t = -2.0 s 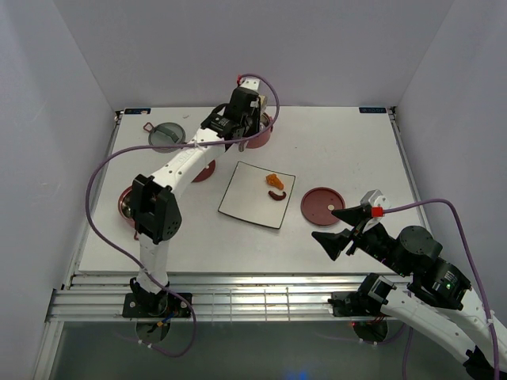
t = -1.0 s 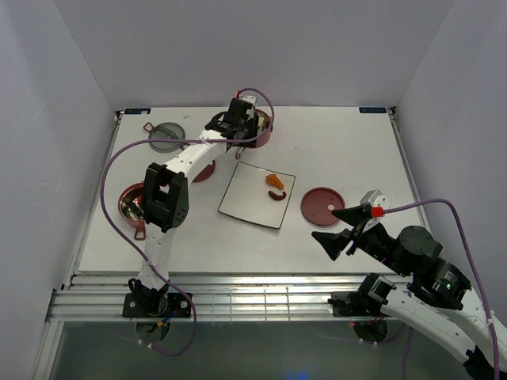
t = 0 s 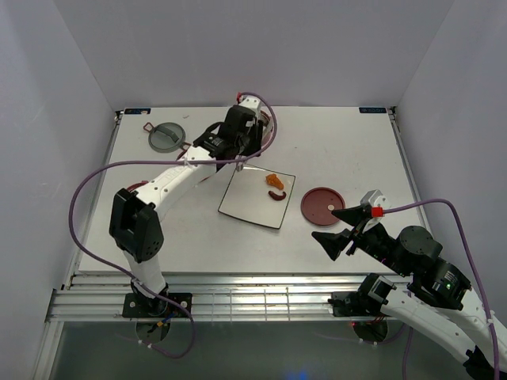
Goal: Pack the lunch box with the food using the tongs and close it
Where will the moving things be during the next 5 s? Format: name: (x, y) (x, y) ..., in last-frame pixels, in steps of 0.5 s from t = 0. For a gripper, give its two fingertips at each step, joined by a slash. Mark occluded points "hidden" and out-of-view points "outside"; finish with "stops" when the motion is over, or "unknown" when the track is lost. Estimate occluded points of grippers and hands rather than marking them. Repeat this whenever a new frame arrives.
metal tongs: (251, 140) (255, 191) (257, 192) (260, 199) (266, 198) (266, 198) (264, 196) (262, 193) (261, 193) (264, 197) (268, 196)
robot's left gripper: (246, 145)/(259, 147) (248, 192)/(262, 196) (249, 194)/(264, 196) (251, 201)/(266, 202) (257, 200)/(272, 202) (257, 200)/(272, 202) (255, 199)/(271, 201) (253, 197)/(269, 199) (253, 198)/(269, 199) (256, 202)/(272, 203) (261, 201)/(277, 202)

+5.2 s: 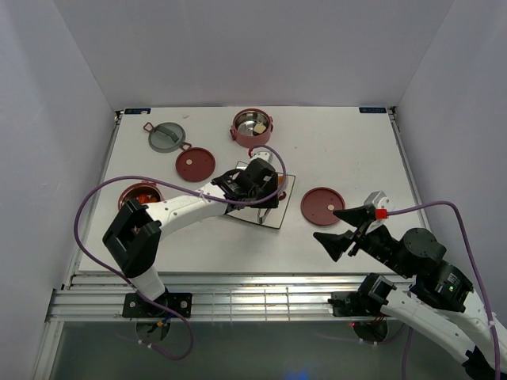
metal tongs: (270, 196) (268, 198) (266, 197) (263, 160) (251, 139) (246, 137) (247, 139) (247, 138) (248, 139) (256, 168) (261, 191)
orange fried chicken piece: (279, 180) (278, 181) (277, 181) (273, 135) hidden hidden hidden hidden hidden (250, 127) (250, 127)
robot's left gripper: (262, 201)/(277, 202) (261, 204)/(274, 205) (260, 202)/(270, 203) (255, 170)/(265, 172) (238, 135)/(247, 136) (237, 139)/(246, 140) (239, 143)/(247, 145) (237, 142)/(249, 144) (237, 132)/(250, 134) (251, 173)/(264, 178) (256, 193)/(266, 202)

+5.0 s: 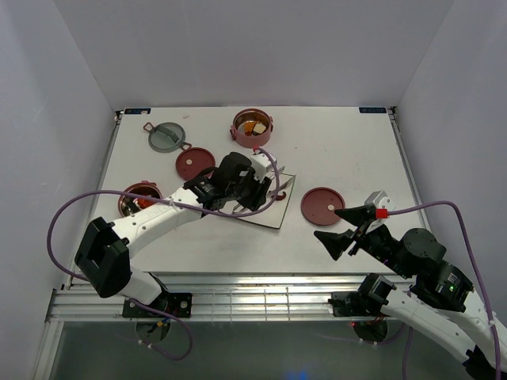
metal tongs: (261, 191) (265, 198) (259, 200) (257, 203) (256, 203) (254, 203) (253, 204) (253, 204) (252, 180) (250, 137) (249, 138)
curved dark red sausage: (277, 196) (277, 196) (277, 196) (277, 194) (276, 193) (275, 192) (275, 191) (274, 190) (270, 162) (265, 112) hidden
robot's left gripper: (255, 193)/(265, 201) (256, 200)/(264, 209) (252, 201)/(260, 210) (250, 205)/(258, 212) (249, 206)/(257, 214) (249, 204)/(257, 212) (247, 207)/(255, 214) (246, 206)/(253, 212) (249, 192)/(254, 197) (243, 130)/(250, 132) (246, 138)/(252, 140)

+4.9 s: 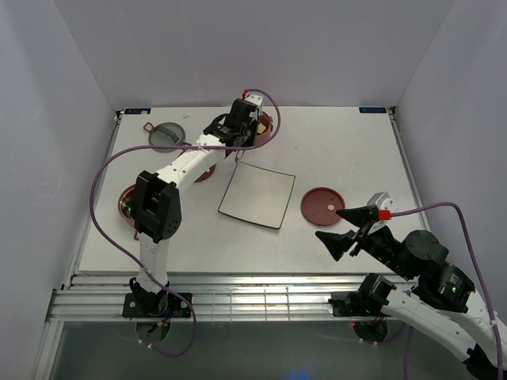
metal tongs: (249, 137) (250, 141) (249, 140) (242, 138) (212, 162) (200, 180) (195, 196) (197, 205) (200, 214) (203, 219) (204, 219)
robot's left gripper: (244, 138)/(250, 140) (247, 142)/(252, 143) (243, 142)/(253, 145) (237, 136)/(249, 139) (208, 162)/(221, 164) (196, 189)/(208, 188) (192, 208)/(205, 206) (192, 217)/(207, 215) (192, 223)/(209, 220) (192, 226)/(211, 223) (200, 191)/(225, 186)

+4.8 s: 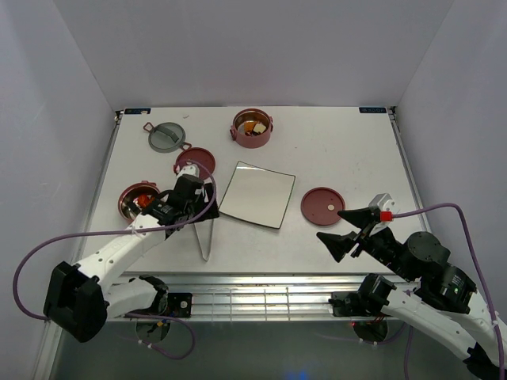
round dark red lid: (322, 206) (322, 206) (322, 206) (322, 206) (322, 206) (322, 204) (305, 155) (277, 104) (257, 104) (251, 113) (253, 117)
robot's left gripper: (193, 214)/(216, 210) (227, 180)/(250, 179) (230, 198)/(252, 202) (227, 207)/(249, 212) (211, 199)/(234, 204) (208, 199)/(231, 202) (204, 199)/(226, 200) (203, 203)/(225, 204) stops
robot's right gripper: (317, 231)/(337, 212) (313, 179)/(337, 175) (353, 195)/(366, 197) (340, 200)/(350, 202) (339, 205)/(348, 206) (343, 206)/(344, 206) (344, 180)/(345, 180) (299, 104)/(300, 104) (276, 106)/(276, 106) (270, 115)/(270, 115) (270, 114)/(273, 115)

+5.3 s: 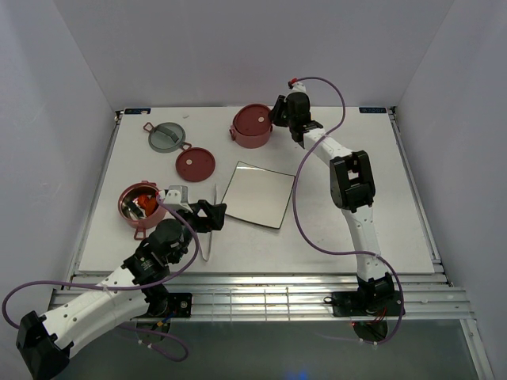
round dark red lid: (253, 120) (251, 123) (251, 123) (254, 123) (263, 128) (269, 132) stops
pink lunch box bowl: (252, 128) (251, 128) (251, 128) (254, 128) (263, 133) (269, 138) stops
robot's left gripper: (202, 203)/(224, 203) (201, 203)/(224, 203) (201, 202)/(224, 203) (201, 202)/(223, 203) (201, 202)/(223, 203) (201, 202)/(223, 203) (201, 202)/(223, 203) (200, 202)/(223, 203) (200, 202)/(223, 202) (202, 202)/(225, 202) (207, 146)/(234, 143)
robot's right gripper: (269, 115)/(273, 115) (268, 119)/(270, 119) (268, 121)/(271, 121) (271, 122)/(276, 122) (282, 130)/(286, 130) (286, 132)/(293, 131) (271, 116)/(272, 116) (267, 131)/(268, 130) (269, 126)/(269, 126) (270, 136)/(270, 136) (277, 142)/(285, 139)

